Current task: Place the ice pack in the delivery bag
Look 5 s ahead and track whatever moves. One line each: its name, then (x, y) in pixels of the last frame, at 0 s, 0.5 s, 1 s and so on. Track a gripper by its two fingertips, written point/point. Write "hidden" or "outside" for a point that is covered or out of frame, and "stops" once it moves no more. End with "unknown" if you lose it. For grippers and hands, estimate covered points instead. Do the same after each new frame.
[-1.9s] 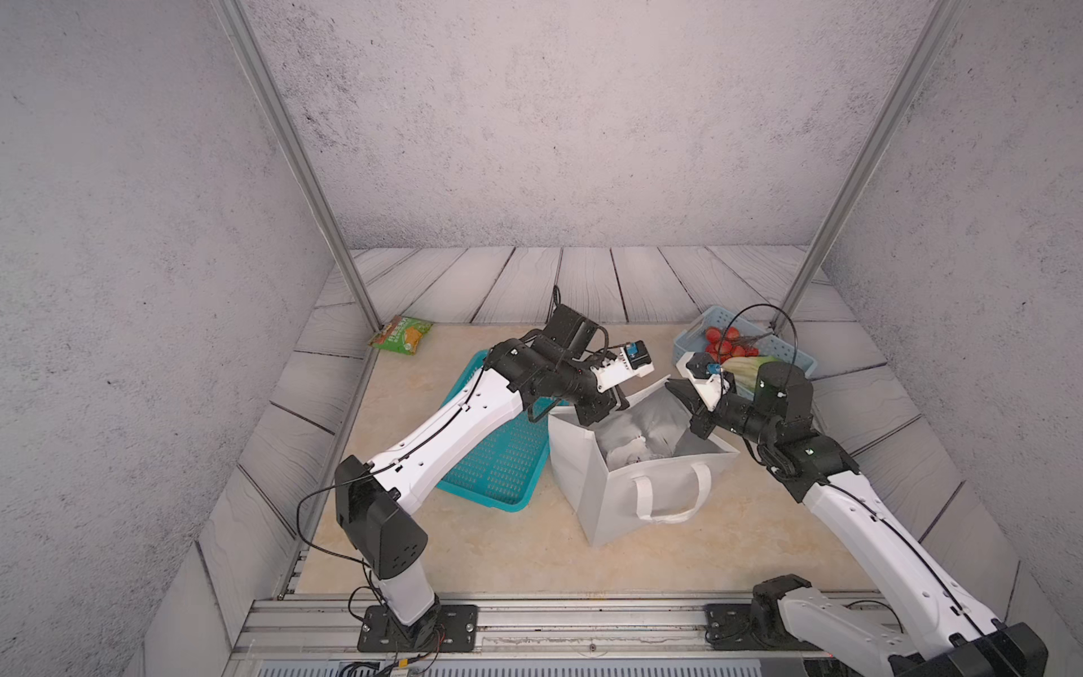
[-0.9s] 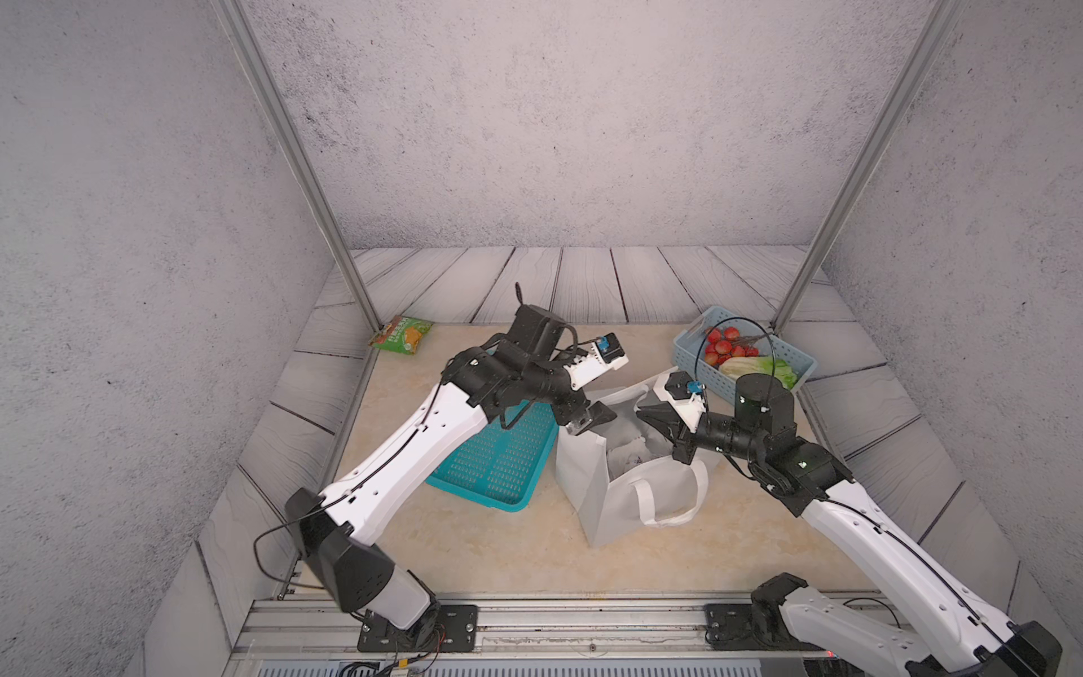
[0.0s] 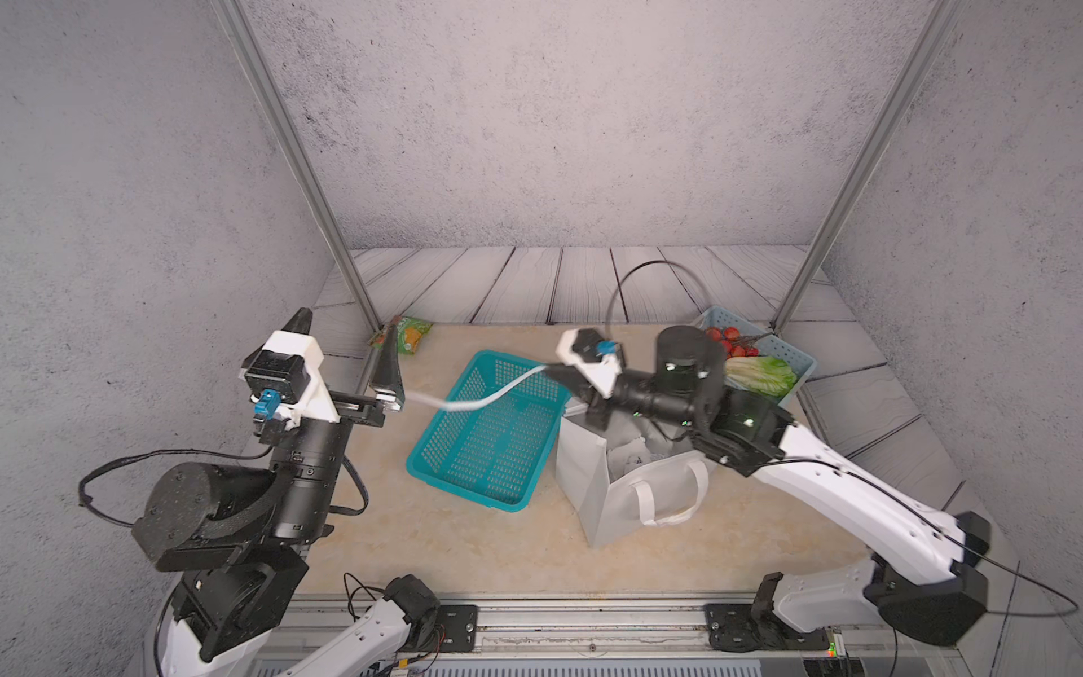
white adhesive backing strip: (479, 399) (733, 393) (754, 497) (758, 518) (758, 518) (758, 518) hidden hidden hidden (758, 518) (758, 518)
robot's left gripper: (319, 309)/(401, 325) (522, 317)/(567, 346) (547, 335)/(586, 352) (575, 363)/(605, 373) (589, 385)/(613, 395) (577, 378)/(602, 385) (580, 376)/(605, 382) (614, 398)/(639, 404) (619, 403)/(645, 410) (567, 326)/(597, 333) (616, 367)/(641, 376)
robot's right gripper: (545, 372)/(545, 372) (777, 427)/(778, 427) (765, 408)/(819, 416) (688, 478)/(704, 465) (632, 448)/(659, 434) (658, 467)/(689, 434) (701, 470)/(741, 449) (640, 457)/(675, 429) (660, 481)/(692, 440) (708, 438)/(749, 417) (690, 441)/(710, 421)

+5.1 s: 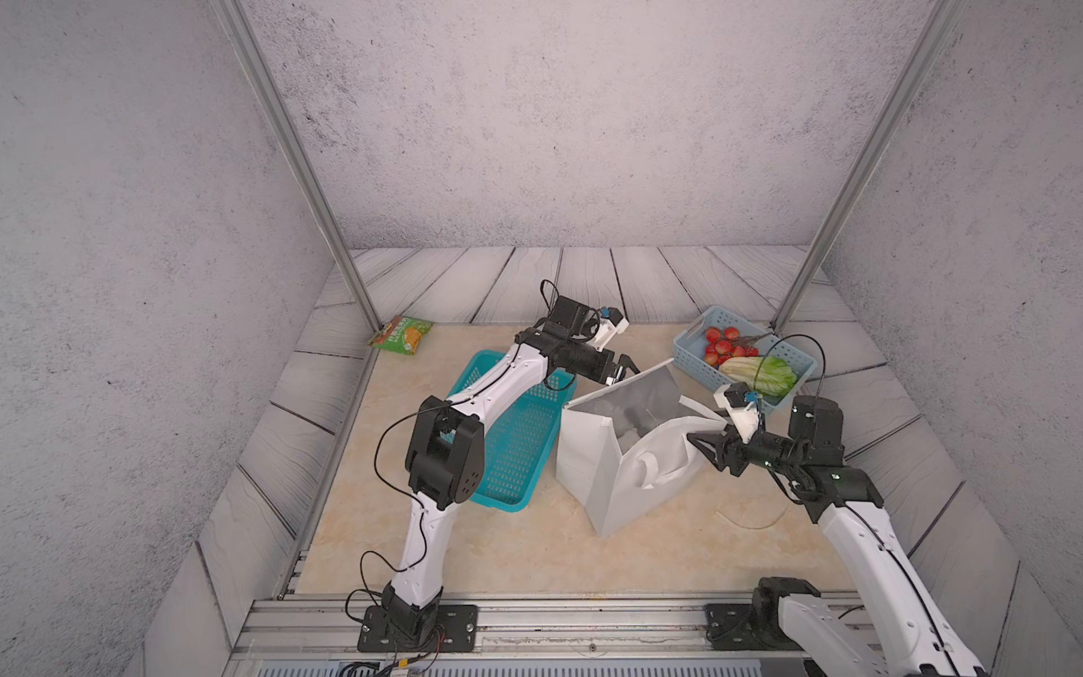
robot's left gripper: (618, 370)/(643, 379) (631, 380)/(653, 389) (638, 383)/(661, 390) (638, 386)/(660, 394) (624, 372)/(647, 378) (619, 387)/(642, 392) (613, 394)/(638, 394) (607, 390)/(634, 388) (599, 390)/(627, 390) (591, 403)/(622, 409) (592, 403)/(624, 410)
robot's right gripper: (688, 436)/(704, 418) (684, 416)/(684, 416) (663, 421)/(663, 421) (668, 423)/(681, 406) (717, 463)/(739, 444) (660, 467)/(677, 455) (628, 429)/(646, 416) (617, 434)/(631, 420) (614, 426)/(627, 415) (616, 423)/(631, 416) (629, 406)/(638, 418)

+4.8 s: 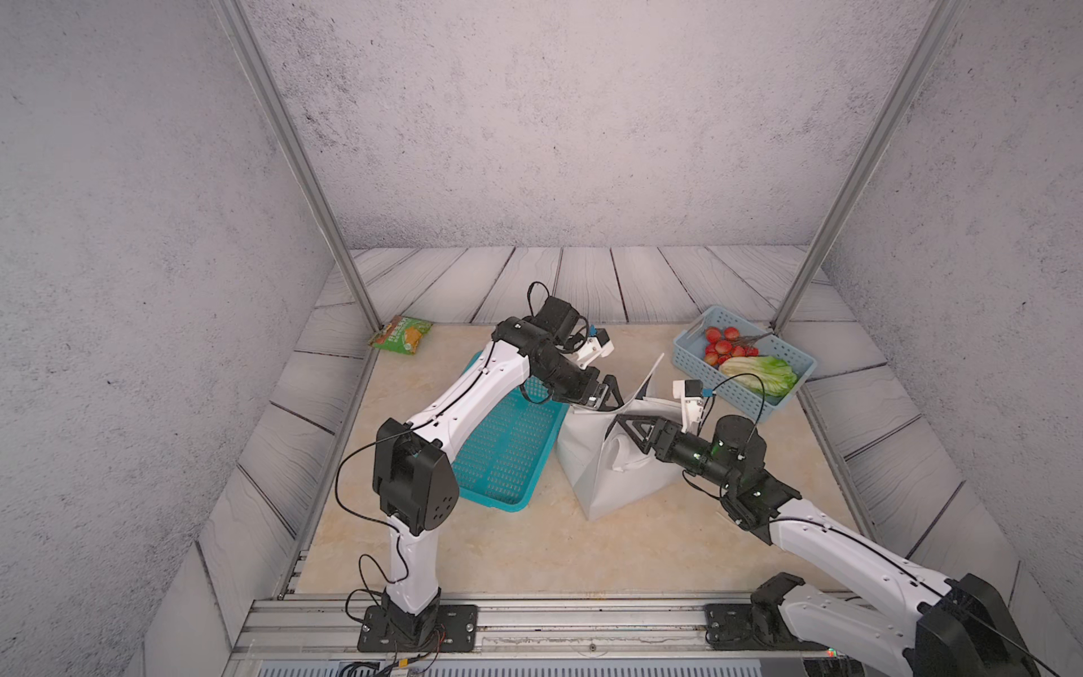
robot's left gripper: (592, 403)/(623, 410) (593, 402)/(625, 412) (594, 401)/(627, 416) (593, 400)/(627, 418) (592, 397)/(627, 417) (592, 396)/(626, 416) (537, 373)/(568, 406) (557, 448)/(582, 492) (595, 433)/(607, 446) (597, 425)/(598, 426) (596, 416)/(596, 416)
robot's right gripper: (621, 416)/(635, 421) (636, 394)/(641, 416) (642, 388)/(646, 412) (636, 390)/(642, 411) (633, 397)/(640, 413) (637, 410)/(637, 411) (637, 406)/(637, 406) (637, 401)/(637, 401) (636, 400)/(636, 400) (639, 399)/(639, 399) (647, 395)/(647, 395)

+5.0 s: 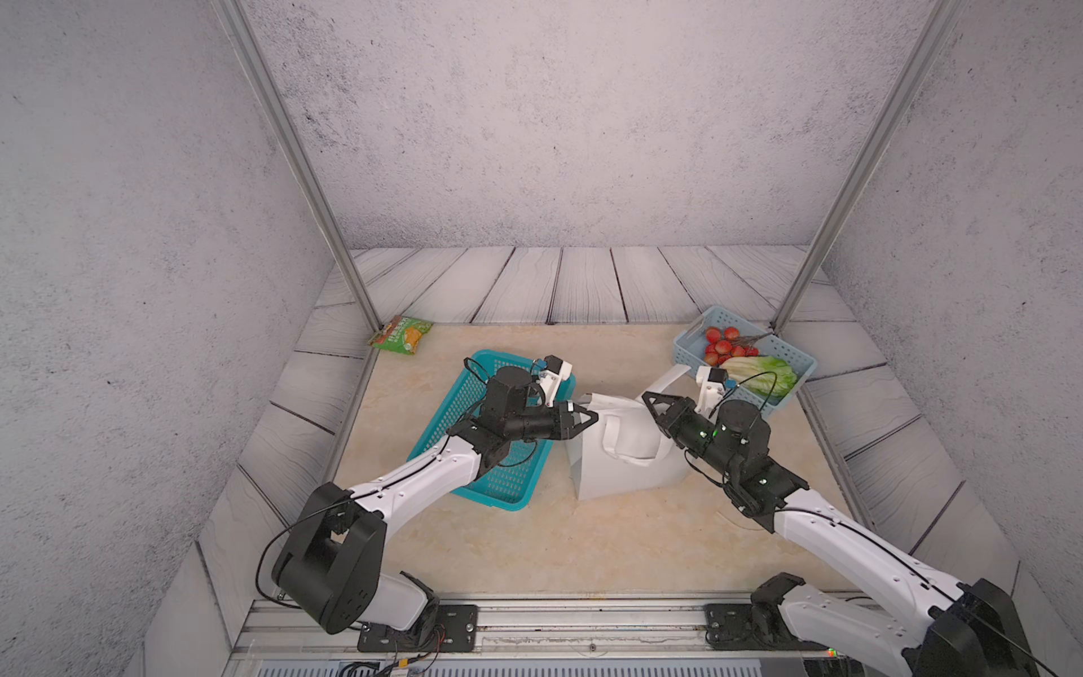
robot's left gripper: (596, 416)/(596, 416) (604, 413)/(604, 412) (557, 401)/(575, 407) (576, 382)/(601, 424) (574, 377)/(604, 410) (584, 393)/(590, 399) (595, 402)/(595, 403) stops
robot's right gripper: (646, 394)/(646, 394) (643, 386)/(644, 386) (638, 380)/(639, 380) (637, 378)/(637, 378) (637, 378)/(637, 378) (638, 380)/(638, 380) (639, 384)/(641, 386) (667, 396)/(696, 393) (670, 430)/(696, 396) (680, 408)/(684, 403) (648, 411)/(658, 357)

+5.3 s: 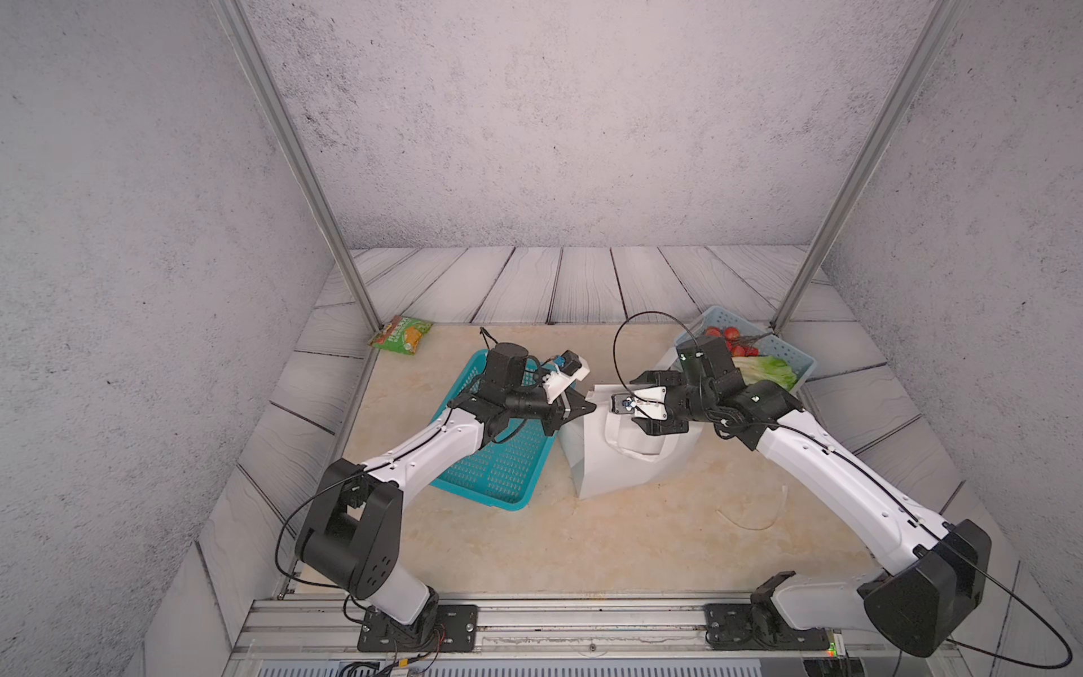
robot's left gripper: (594, 406)/(594, 407) (594, 405)/(595, 407) (588, 401)/(591, 407) (589, 401)/(589, 402) (588, 403)/(588, 403) (588, 403)/(588, 404) (587, 405)/(588, 406) (571, 400)/(584, 433) (596, 402)/(600, 406) stops
robot's right gripper: (635, 418)/(634, 385) (636, 387)/(636, 387) (625, 379)/(625, 379) (621, 414)/(640, 380) (641, 361)/(668, 334) (617, 396)/(627, 381) (611, 392)/(614, 387) (608, 392)/(611, 388) (607, 392)/(610, 388) (665, 400)/(700, 373) (675, 414)/(679, 412)

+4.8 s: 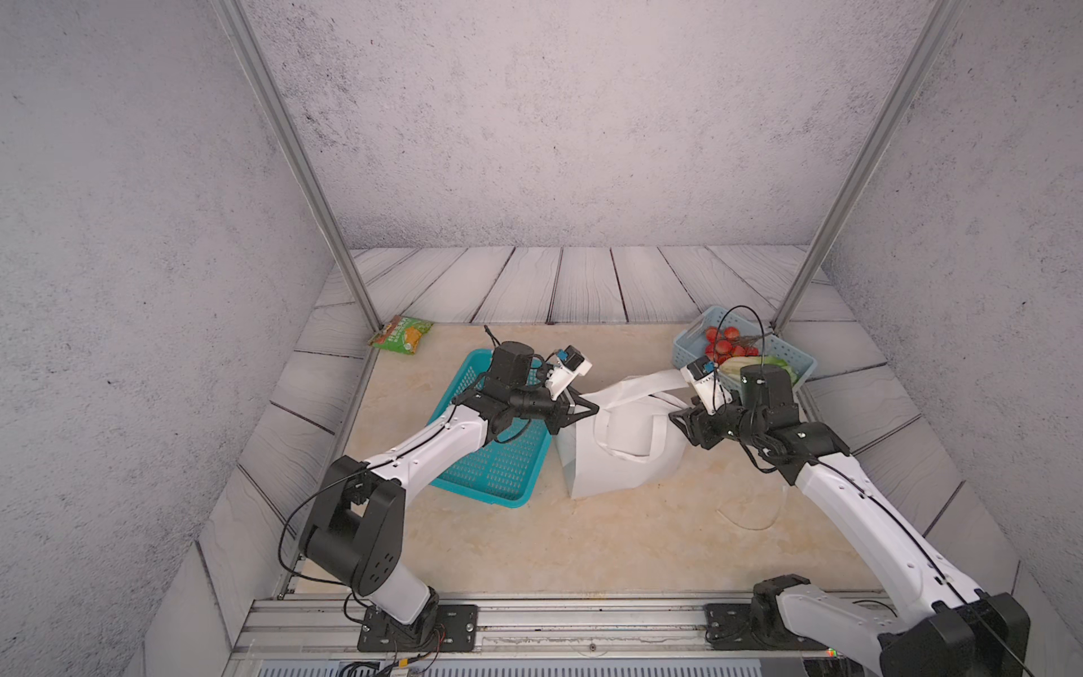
white insulated delivery bag: (623, 435) (619, 436) (604, 428) (602, 428) (602, 428) (602, 428) (599, 426) stops
robot's left gripper: (598, 408)/(598, 409) (589, 413)/(589, 414) (580, 405)/(581, 406) (569, 407)/(569, 408) (571, 407)/(571, 408) (571, 410)/(571, 411) (548, 372)/(565, 402) (591, 339)/(617, 361) (599, 360)/(622, 375) (600, 367)/(615, 377) (603, 376)/(608, 380)
robot's right gripper: (670, 417)/(690, 403) (666, 406)/(667, 406) (650, 391)/(650, 391) (685, 387)/(688, 390) (658, 416)/(674, 398) (656, 402)/(662, 397) (649, 387)/(649, 386) (644, 378)/(644, 378) (634, 373)/(634, 373) (629, 369)/(629, 369) (622, 368)/(623, 368)

